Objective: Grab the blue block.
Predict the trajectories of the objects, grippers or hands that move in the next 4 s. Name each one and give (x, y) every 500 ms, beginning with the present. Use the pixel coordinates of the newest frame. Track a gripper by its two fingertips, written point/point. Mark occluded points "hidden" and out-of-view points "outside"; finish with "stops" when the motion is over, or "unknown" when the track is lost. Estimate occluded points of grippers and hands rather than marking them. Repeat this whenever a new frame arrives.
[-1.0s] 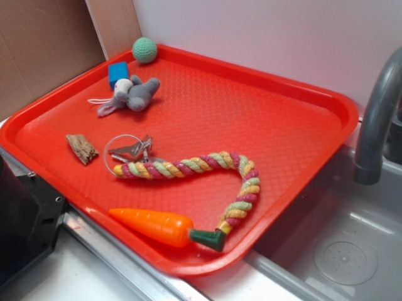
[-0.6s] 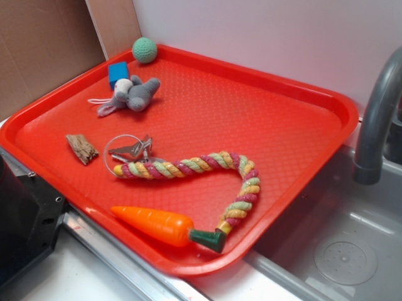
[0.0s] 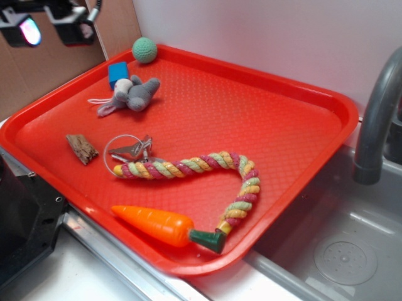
robot's right gripper: (39, 46)/(83, 44) (66, 71)/(106, 68) (70, 73)/(110, 71) (81, 73)/(122, 72) (96, 77)/(136, 77) (97, 75)/(136, 74) (99, 80)/(137, 78) (109, 79)/(144, 78) (110, 81)/(138, 81)

